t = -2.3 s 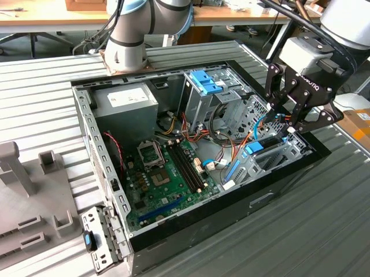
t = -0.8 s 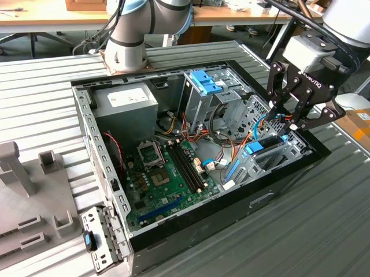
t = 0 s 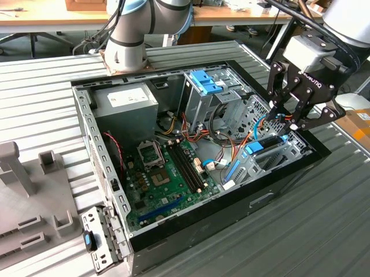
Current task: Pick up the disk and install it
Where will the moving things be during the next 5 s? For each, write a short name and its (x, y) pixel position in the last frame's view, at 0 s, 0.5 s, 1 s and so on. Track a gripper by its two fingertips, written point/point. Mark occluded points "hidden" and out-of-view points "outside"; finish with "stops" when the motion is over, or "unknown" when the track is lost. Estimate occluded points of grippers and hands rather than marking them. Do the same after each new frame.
gripper: (273, 120)/(285, 133) (273, 120)/(285, 133) (269, 116)/(282, 128) (268, 113)/(280, 125) (273, 111)/(285, 123) (278, 109)/(290, 120) (282, 107)/(294, 118) (283, 106)/(296, 118) (284, 106)/(296, 117) (286, 105)/(300, 116) (290, 105)/(304, 115)

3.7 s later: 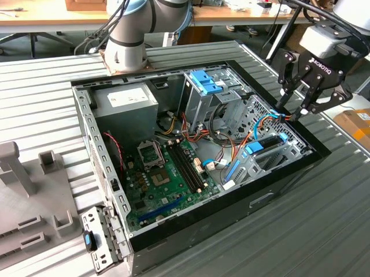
gripper: (283, 106)/(296, 118) (284, 106)/(297, 117) (288, 105)/(302, 115) (291, 105)/(305, 115) (294, 104)/(308, 114) (293, 105)/(308, 113) (292, 107)/(307, 114) (291, 109)/(307, 114) stops

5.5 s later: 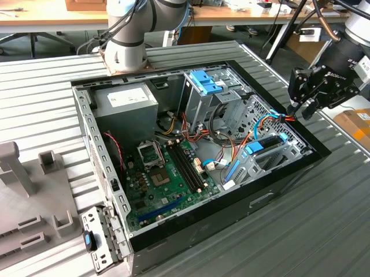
gripper: (293, 113)/(308, 116) (294, 116)/(308, 118) (292, 115)/(307, 118) (293, 115)/(307, 117) (293, 115)/(307, 118) (295, 116)/(305, 118) (296, 116)/(303, 118) stops

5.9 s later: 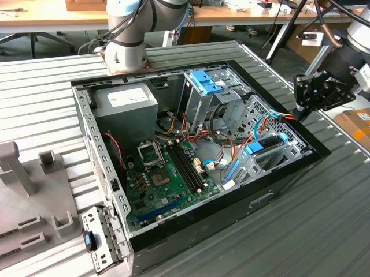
gripper: (298, 115)/(301, 116) (298, 115)/(301, 116) (298, 115)/(301, 116) (298, 115)/(301, 116) (295, 116)/(299, 117) (294, 117)/(297, 118) stops

